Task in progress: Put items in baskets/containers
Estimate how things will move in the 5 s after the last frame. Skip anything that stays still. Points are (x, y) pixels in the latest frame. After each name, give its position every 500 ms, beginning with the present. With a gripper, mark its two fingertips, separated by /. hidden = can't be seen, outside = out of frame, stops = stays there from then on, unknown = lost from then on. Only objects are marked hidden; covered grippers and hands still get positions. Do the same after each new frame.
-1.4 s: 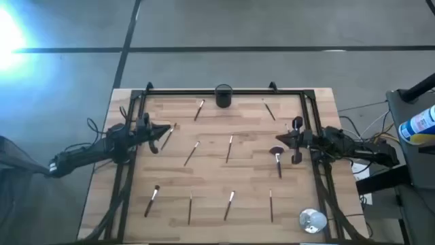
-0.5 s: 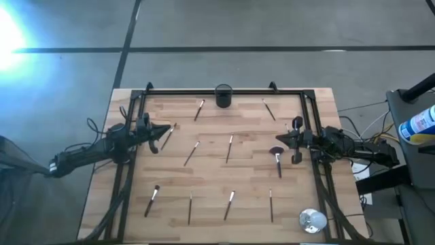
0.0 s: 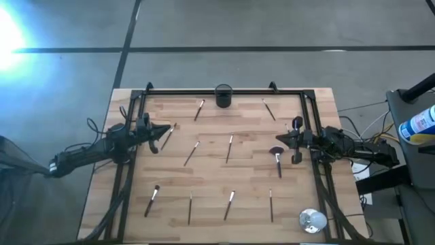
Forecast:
robot's right gripper: (276, 138)/(276, 138) (276, 137)/(276, 137) (278, 135)/(278, 135) (282, 129)/(282, 129) (267, 121)/(267, 121) (257, 113)/(257, 113) (260, 103)/(261, 103) (261, 99)/(264, 97) (262, 101)/(264, 100) (263, 102)/(264, 102) (260, 100)/(260, 100)

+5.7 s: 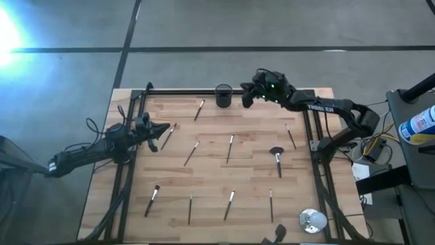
thin black makeup brush: (249, 93) (231, 90) (225, 89) (225, 89) (225, 89) (225, 89) (224, 89) (224, 92) (224, 97) stops
robot's right gripper: (240, 85)/(240, 84) (225, 79)/(225, 79) (226, 80)/(226, 80) (226, 81)/(226, 81) (226, 81)/(226, 81) (227, 79)/(227, 79) (223, 77)/(223, 77) (222, 76)/(223, 76) (221, 76)/(222, 76) (226, 90)/(226, 90) (242, 117)/(242, 117)

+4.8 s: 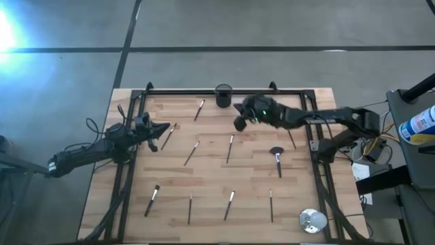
fan makeup brush: (278, 161) (278, 161) (278, 161) (278, 161) (279, 161) (279, 161) (266, 153) (247, 144) (242, 142) (236, 141) (230, 139)
robot's left gripper: (170, 126)/(170, 126) (170, 125)/(170, 125) (170, 125)/(170, 125) (171, 125)/(171, 125) (171, 126)/(171, 126) (174, 127)/(174, 127) (177, 124)/(178, 126) (186, 131)/(186, 135) (212, 134)/(212, 137) (216, 131)/(217, 134) (214, 130)/(215, 135)
robot's right gripper: (235, 106)/(235, 106) (254, 133)/(254, 133) (266, 164)/(266, 164) (278, 169)/(282, 168) (276, 158)/(283, 157) (278, 158)/(280, 157) (261, 151)/(262, 150) (242, 144)/(243, 142) (229, 137)/(230, 135) (227, 136)/(228, 134) (225, 138)/(226, 136)

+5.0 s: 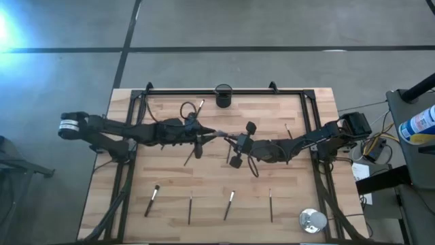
fan makeup brush: (230, 139) (228, 140) (222, 144) (219, 156) (219, 156) (219, 156) (214, 154) (210, 153) (208, 150) (218, 124) (219, 91)
robot's left gripper: (214, 130)/(215, 135) (219, 142)/(218, 146) (219, 137)/(219, 137) (212, 138)/(213, 142) (216, 149)/(218, 153) (221, 148)/(224, 152) (217, 151)/(219, 154) (214, 150)/(214, 150) (213, 146)/(213, 146) (218, 119)/(218, 119) (217, 84)/(217, 84)
robot's right gripper: (225, 138)/(226, 136) (224, 140)/(225, 139) (224, 140)/(224, 139) (225, 140)/(225, 139) (237, 138)/(237, 138) (253, 131)/(253, 131) stops

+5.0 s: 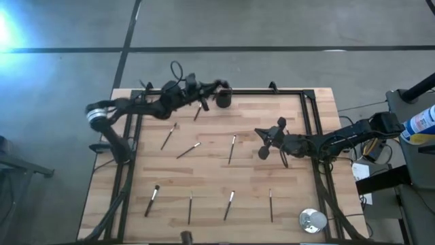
fan makeup brush: (219, 91) (226, 86) (226, 88) (226, 90) (226, 91) stops
slim dark-tipped makeup brush: (169, 137) (169, 137) (169, 137) (169, 137) (169, 137) (169, 137) (169, 137) (169, 137) (169, 137) (168, 133) (182, 114)
robot's left gripper: (217, 84)/(217, 84) (228, 78)/(228, 78) (228, 81)/(228, 81) (227, 82)/(228, 82) (225, 78)/(226, 79) (215, 87)/(215, 88) (200, 116)/(200, 116) (174, 124)/(176, 125) (175, 122)/(178, 124) (176, 125)/(176, 125) (184, 97)/(184, 97)
robot's right gripper: (255, 130)/(255, 130) (255, 130)/(255, 129) (255, 130)/(255, 130) (255, 130)/(255, 130) (255, 130)/(255, 130) (255, 131)/(255, 131) (254, 139)/(254, 139) stops

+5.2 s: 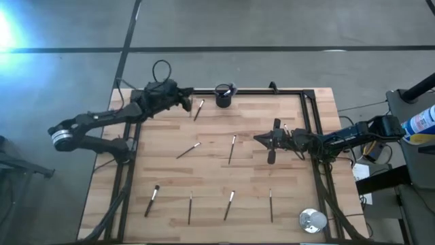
slim dark-tipped makeup brush: (191, 103) (205, 96) (218, 90) (226, 86) (225, 87) (224, 93) stops
robot's left gripper: (192, 88)/(192, 88) (219, 82)/(219, 82) (229, 76)/(229, 76) (226, 73)/(226, 73) (225, 70)/(225, 70) (225, 78)/(225, 78) (220, 77)/(222, 79) (206, 99)/(207, 101) (178, 144)/(178, 144) (158, 178)/(158, 178) (156, 185)/(160, 185)

